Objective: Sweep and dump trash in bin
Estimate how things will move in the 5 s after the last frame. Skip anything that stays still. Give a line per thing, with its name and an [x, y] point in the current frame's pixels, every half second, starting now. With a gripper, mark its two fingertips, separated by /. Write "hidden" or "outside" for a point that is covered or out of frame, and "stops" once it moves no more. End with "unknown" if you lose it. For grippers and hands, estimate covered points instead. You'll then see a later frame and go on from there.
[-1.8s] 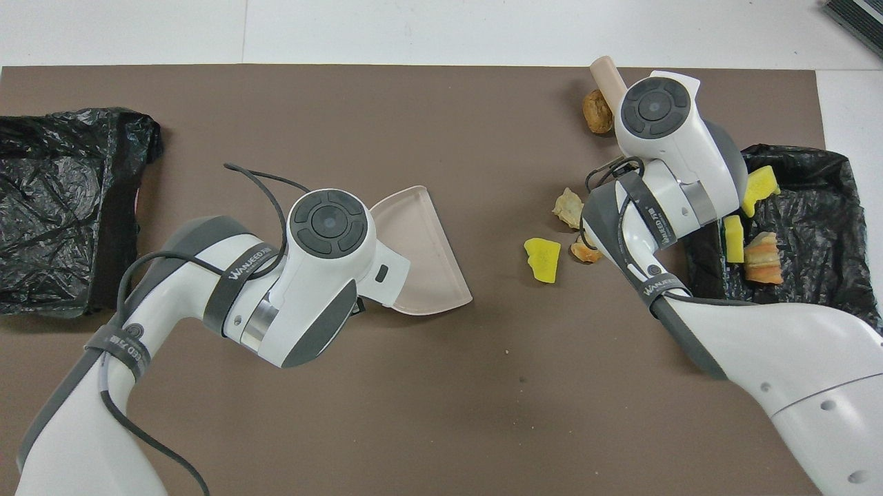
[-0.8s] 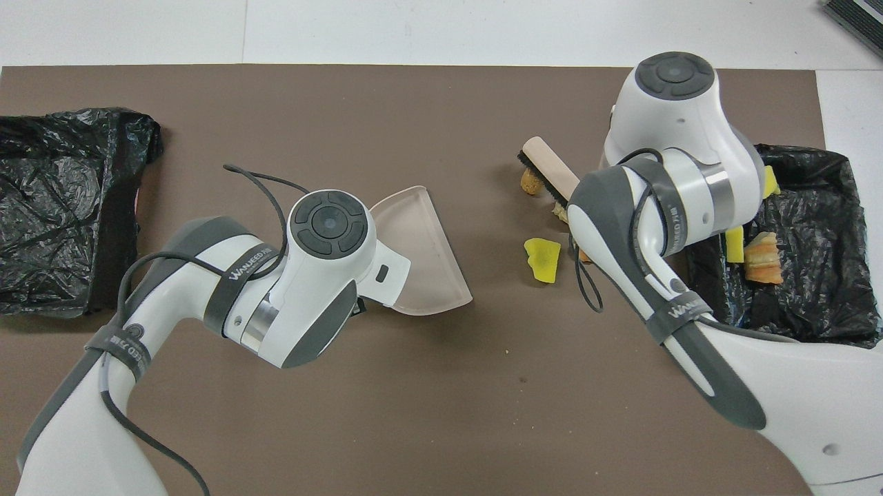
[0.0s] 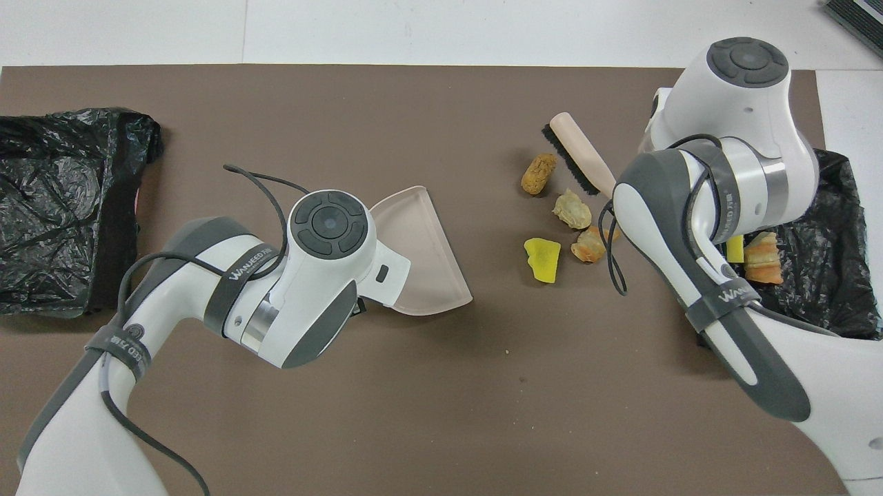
beige hand brush: [607, 180] [528, 223] [504, 239] [516, 253] [623, 242] [651, 264] [640, 282] [578, 293] [522, 297] [476, 305] [487, 287]
brown oblong nugget: [538, 174] [486, 204] [450, 223] [400, 252] [421, 250] [432, 248] [433, 250] [433, 254] [433, 256] [417, 259] [397, 260]
pale bread chunk: [571, 209] hidden hidden hidden [545, 230] [545, 230] [545, 230] [533, 225] [506, 219] [476, 215] [470, 221]
striped croissant piece: [593, 244] hidden hidden hidden [593, 244] [593, 244] [593, 244] [552, 253] [504, 261] [453, 268] [425, 273]
yellow sponge piece: [542, 259] hidden hidden hidden [546, 274] [546, 274] [546, 274] [519, 285] [492, 296] hidden [469, 273]
robot's right gripper: [629, 215]/[618, 223] [539, 256]/[526, 262] [486, 294]/[474, 299] [542, 291]/[529, 295] [646, 278]/[631, 280] [665, 310]/[650, 311] [632, 331]/[618, 330] [574, 336]/[560, 333] [506, 341]/[492, 339] [461, 356]/[447, 356] [499, 337]/[484, 338]

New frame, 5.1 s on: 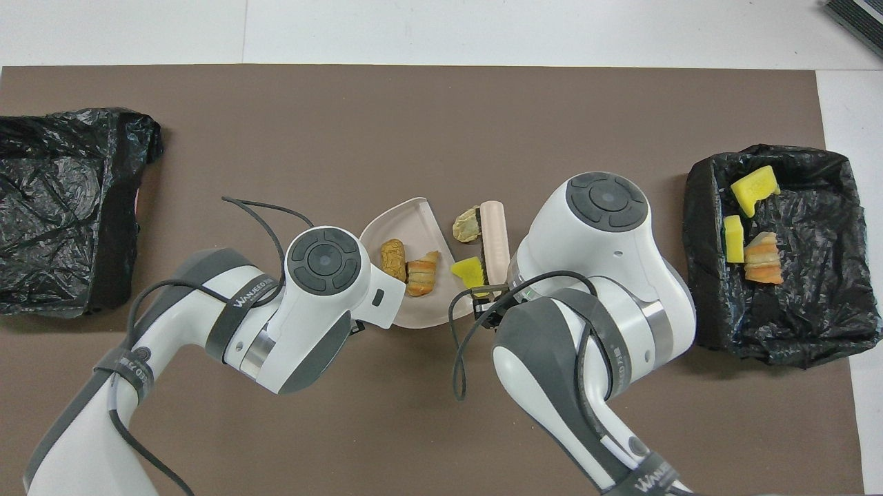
beige dustpan: [406, 269] [406, 269] [404, 270] [399, 270] [397, 270] [388, 268] [354, 260] [248, 233] [160, 208] [52, 186] [0, 185]
beige hand brush: [498, 278] [542, 241] [499, 275] [464, 301] [475, 300] [474, 315] [448, 346] [411, 385] [403, 394] stops
brown oblong nugget: [393, 260] [393, 260] [392, 260] [389, 265] [388, 266] [374, 262] [337, 253] [231, 227] [144, 203] [26, 183] hidden
pale bread chunk: [470, 223] [472, 222] [450, 225] [405, 231] [393, 233] [385, 229] [356, 217] [253, 186] [164, 162] [46, 142] hidden
striped croissant piece: [422, 274] [422, 274] [421, 275] [407, 288] [403, 292] [388, 289] [350, 282] [245, 257] [160, 234] [51, 215] hidden
yellow sponge piece: [469, 273] [474, 262] [461, 263] [431, 280] [431, 285] [420, 286] [385, 283] [282, 259] [197, 236] [86, 216] [9, 219]
robot's left gripper: [345, 301]/[338, 285] [345, 301]/[338, 285] [344, 302]/[338, 287] [343, 304]/[337, 288] [343, 304]/[337, 288] [340, 301]/[334, 285] [282, 281]/[279, 262] [171, 258]/[168, 238] [47, 231]/[43, 210] outside outside
robot's right gripper: [517, 323]/[502, 324] [571, 279]/[557, 283] [529, 308]/[516, 312] [466, 351]/[453, 355] [493, 341]/[479, 344] [521, 359]/[505, 363] [464, 397]/[448, 399] [416, 440]/[400, 442] [415, 434]/[400, 435] [423, 425]/[389, 427] [458, 388]/[398, 385]

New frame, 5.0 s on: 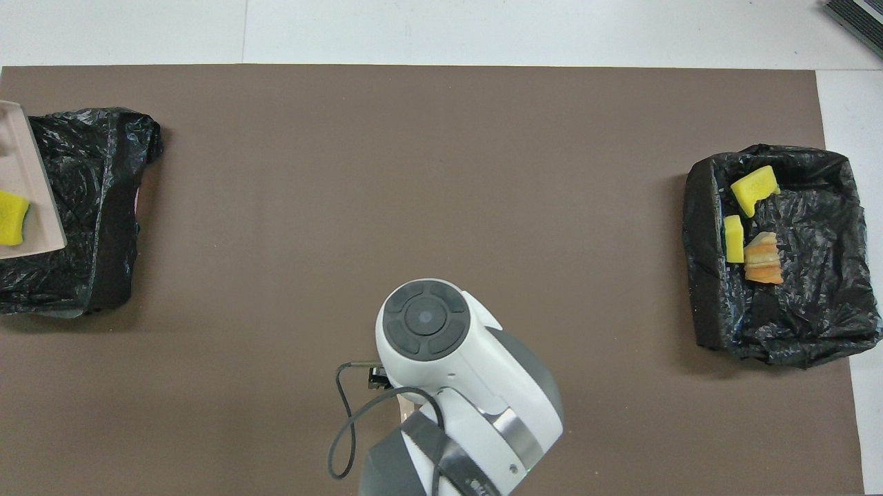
beige dustpan: [0, 185] [0, 193] [0, 205] [0, 212] hidden hidden [70, 185] [173, 172] [285, 164] [328, 155] [368, 151]
pale bread chunk: hidden hidden [0, 165] [7, 166] [41, 212] [62, 250] stops
striped croissant piece: hidden hidden hidden [19, 231] [15, 178] [11, 138] stops
yellow sponge piece: [8, 219] [1, 227] [0, 235] [29, 254] [26, 265] [17, 269] stops
robot's left gripper: outside outside outside outside outside outside outside [140, 213]/[127, 197] [255, 217]/[238, 208] [328, 204]/[309, 202] [380, 206]/[363, 206]
robot's right gripper: [458, 387]/[398, 384] [539, 314]/[476, 315] [680, 247]/[615, 261] [785, 231]/[715, 243] [800, 237]/[729, 242] stops

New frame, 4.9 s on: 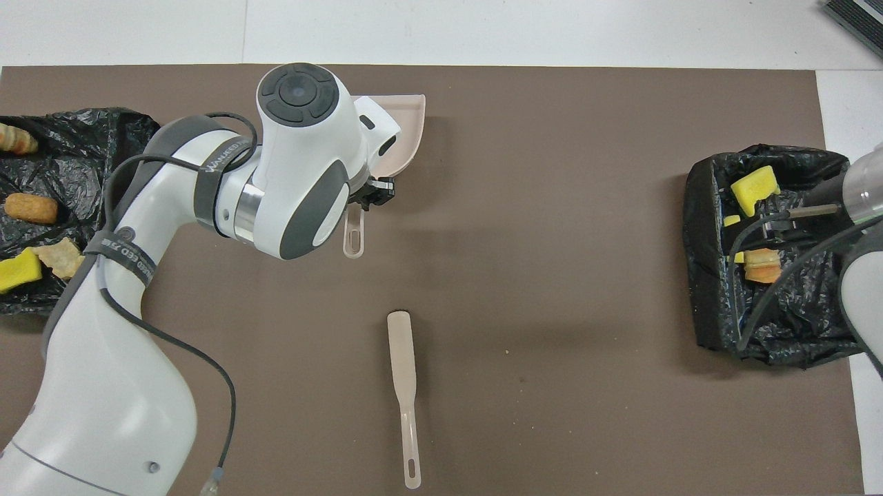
beige dustpan: [359, 149] [385, 159] [395, 168] stops
robot's left gripper: [363, 201]/[345, 201] [403, 212]/[386, 213] [406, 215]/[389, 216] [412, 215]/[383, 216] [414, 195]/[360, 197] [325, 182]/[262, 186] [172, 221]/[94, 217] [99, 239]/[13, 236] [62, 231]/outside [58, 225]/outside [58, 225]/outside

